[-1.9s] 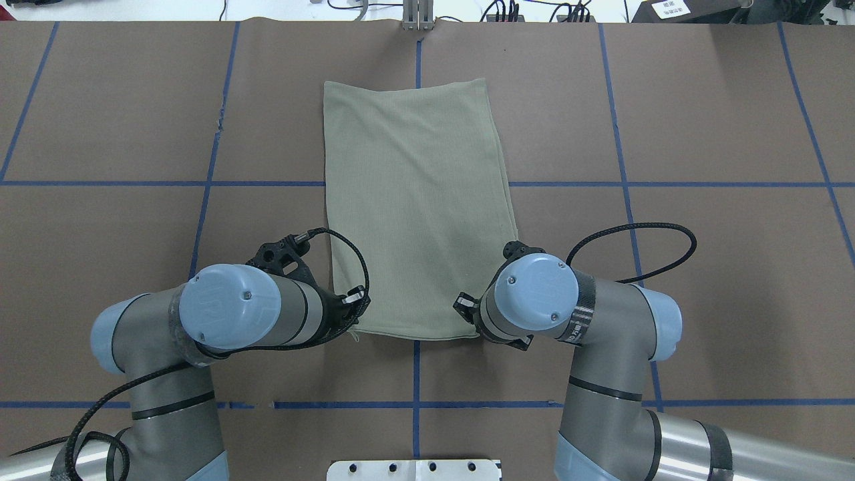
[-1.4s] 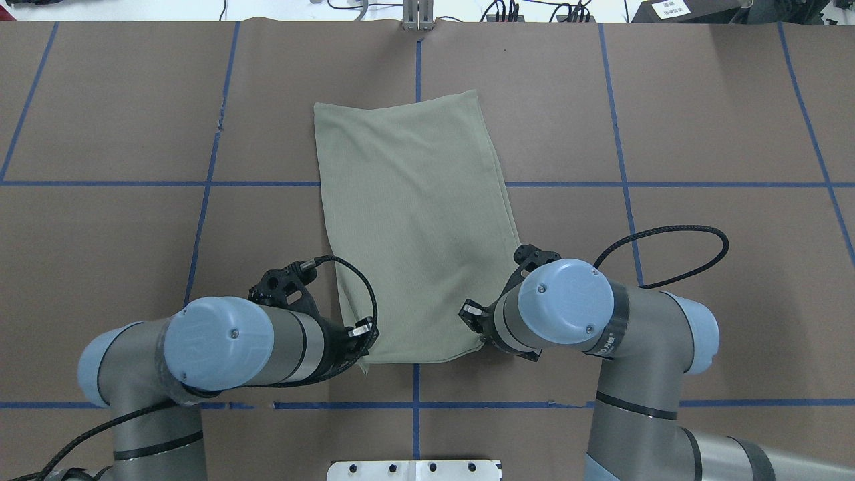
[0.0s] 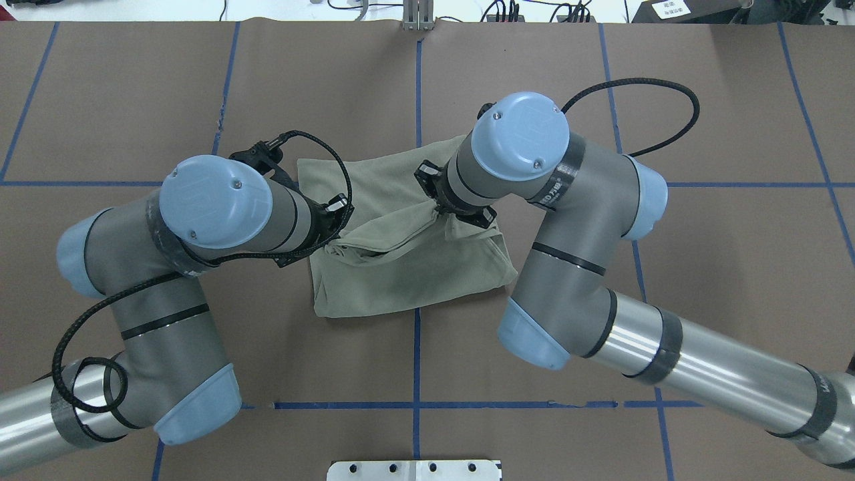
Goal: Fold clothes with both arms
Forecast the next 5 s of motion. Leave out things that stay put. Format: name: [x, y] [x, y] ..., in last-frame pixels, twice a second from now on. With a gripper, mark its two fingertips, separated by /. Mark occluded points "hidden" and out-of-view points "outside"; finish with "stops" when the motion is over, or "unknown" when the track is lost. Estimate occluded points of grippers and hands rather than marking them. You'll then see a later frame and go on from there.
robot's left gripper: [330, 237]/[333, 235] [329, 197]/[331, 194] [295, 147]/[314, 131] [232, 113]/[276, 88] [187, 109]/[237, 93] [183, 108]/[234, 92] [186, 108]/[237, 91] [193, 111]/[244, 93] [196, 112]/[246, 94] [141, 101]/[196, 96] outside/[28, 74]
robot's right gripper: [440, 205]/[441, 206] [429, 164]/[430, 165] [424, 140]/[440, 154] [401, 120]/[441, 150] [363, 182]/[411, 197] [377, 201]/[424, 202] [397, 190]/[442, 189] [428, 156]/[473, 154] [452, 124]/[497, 122] [546, 92]/[593, 86] [741, 97]/[789, 82]

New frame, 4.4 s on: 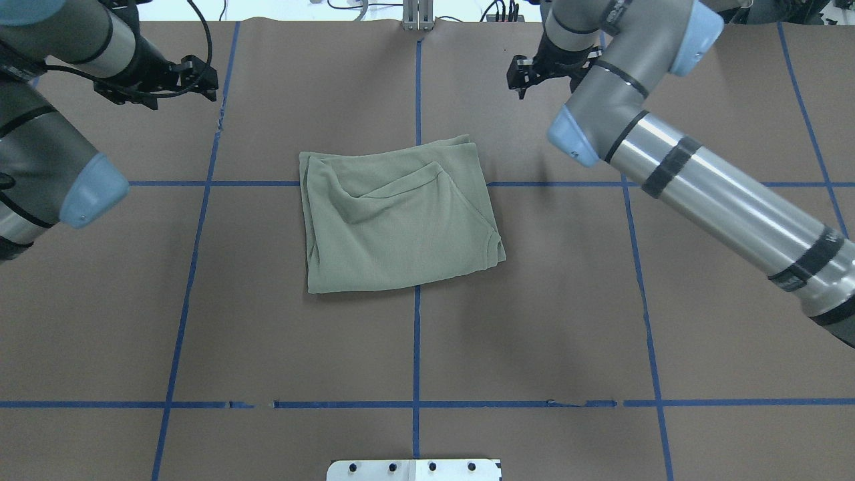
robot's left gripper: [153, 104]/[207, 97] outside/[48, 75] outside outside outside outside outside stops
robot's right gripper: [529, 95]/[577, 89] [721, 93]/[768, 79] outside outside outside outside outside outside stops

